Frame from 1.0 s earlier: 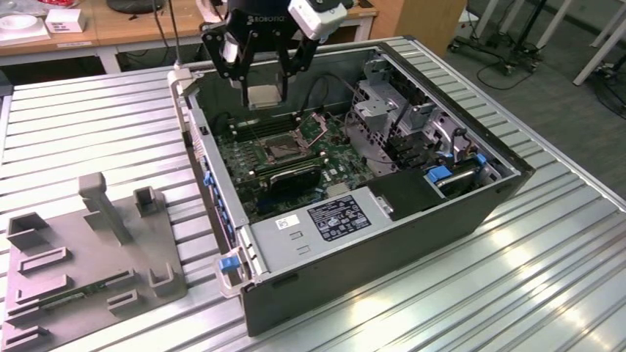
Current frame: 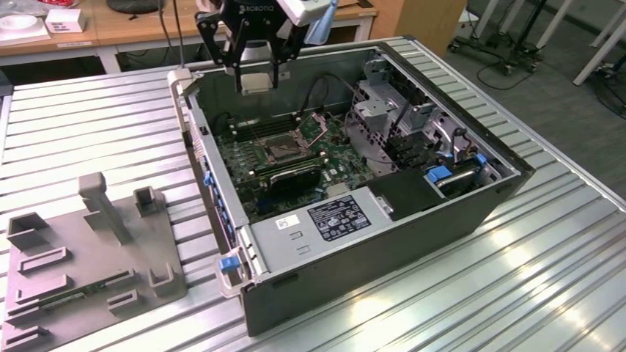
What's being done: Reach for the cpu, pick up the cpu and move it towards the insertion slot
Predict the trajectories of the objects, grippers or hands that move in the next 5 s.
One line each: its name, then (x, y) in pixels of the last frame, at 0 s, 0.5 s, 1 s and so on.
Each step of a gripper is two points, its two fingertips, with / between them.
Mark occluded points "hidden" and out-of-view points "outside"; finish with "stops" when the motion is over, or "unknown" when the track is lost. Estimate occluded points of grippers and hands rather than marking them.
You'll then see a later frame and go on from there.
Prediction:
square silver CPU: (256, 82) (258, 81) (262, 81) (266, 80) (269, 79) (272, 78) (273, 76) (276, 73) (280, 71) stops
gripper: (272, 86)/(242, 89) (274, 85)/(244, 89) (278, 84)/(249, 87) (280, 83)/(251, 86) (284, 82)/(255, 85) (285, 82)/(257, 85) (286, 81)/(258, 84) (288, 77)/(261, 80) (291, 76)/(264, 79) (296, 74)/(269, 76) (295, 73)/(270, 78)

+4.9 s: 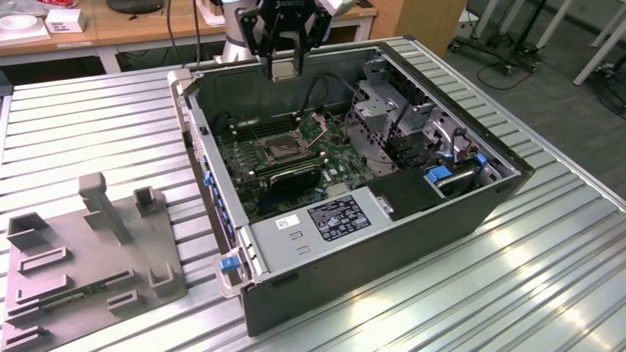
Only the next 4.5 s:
square silver CPU: (284, 69) (283, 69) (280, 67) (277, 65) stops
gripper: (295, 74)/(269, 77) (295, 73)/(269, 77) (292, 71)/(267, 75) (288, 68)/(264, 71) stops

